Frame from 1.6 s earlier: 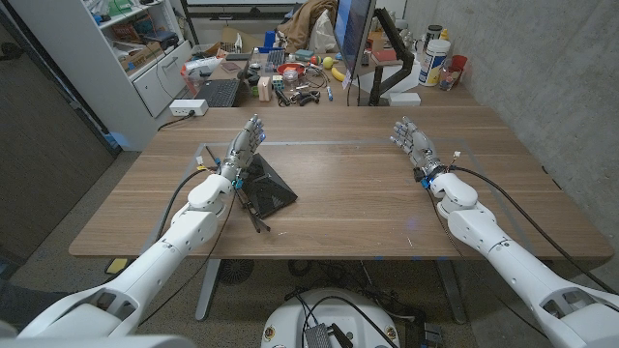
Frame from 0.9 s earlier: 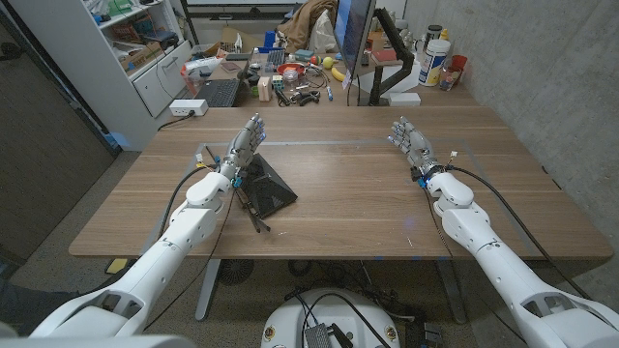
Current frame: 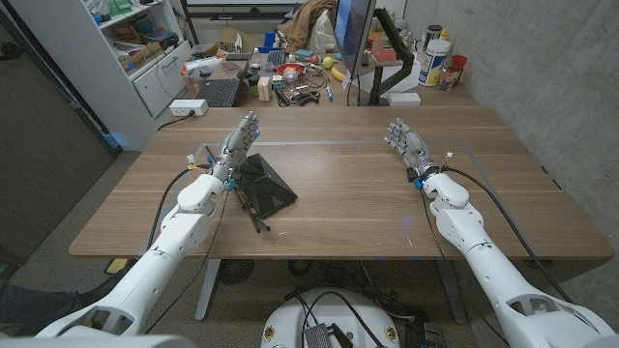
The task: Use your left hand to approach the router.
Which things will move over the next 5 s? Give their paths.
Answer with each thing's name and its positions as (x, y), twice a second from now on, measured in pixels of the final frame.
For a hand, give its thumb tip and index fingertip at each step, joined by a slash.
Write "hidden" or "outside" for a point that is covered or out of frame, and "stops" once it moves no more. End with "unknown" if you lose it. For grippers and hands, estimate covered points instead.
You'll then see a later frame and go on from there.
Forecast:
left robot hand: (247, 118)/(251, 112) (242, 116)/(247, 111) (238, 114)/(242, 109) (234, 114)/(239, 108) (232, 113)/(237, 107) (229, 113)/(233, 107) (226, 113)/(228, 107) (226, 113)/(226, 107) (229, 112)/(226, 105) stops

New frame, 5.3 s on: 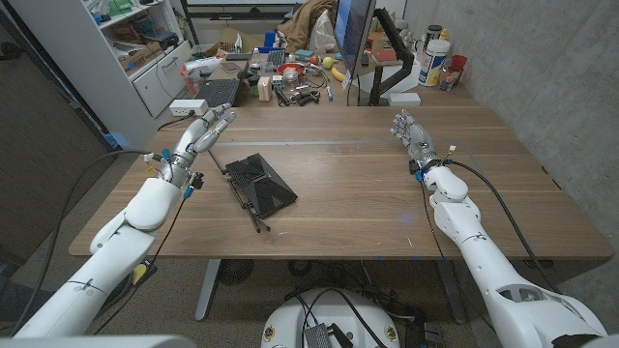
left robot hand: (235, 113)/(230, 104) (238, 116)/(232, 105) (242, 119)/(233, 106) (245, 122)/(236, 107) (249, 126)/(238, 110) (252, 130)/(241, 113) (256, 134)/(244, 117) (259, 139)/(247, 122) (262, 144)/(251, 128) (265, 148)/(255, 132) (268, 154)/(258, 137)
right robot hand: (399, 119)/(403, 110) (400, 119)/(404, 110) (401, 119)/(405, 109) (402, 119)/(406, 109) (403, 118)/(408, 108) (404, 117)/(409, 108) (406, 117)/(411, 107) stops

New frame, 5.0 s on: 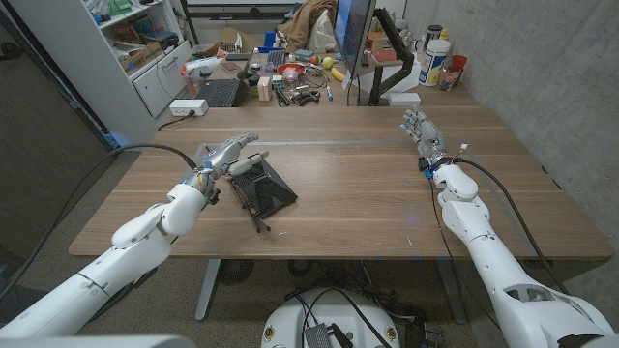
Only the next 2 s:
left robot hand: (268, 154)/(258, 137) (267, 158)/(257, 142) (265, 162)/(255, 147) (266, 167)/(256, 153) (268, 170)/(258, 156)

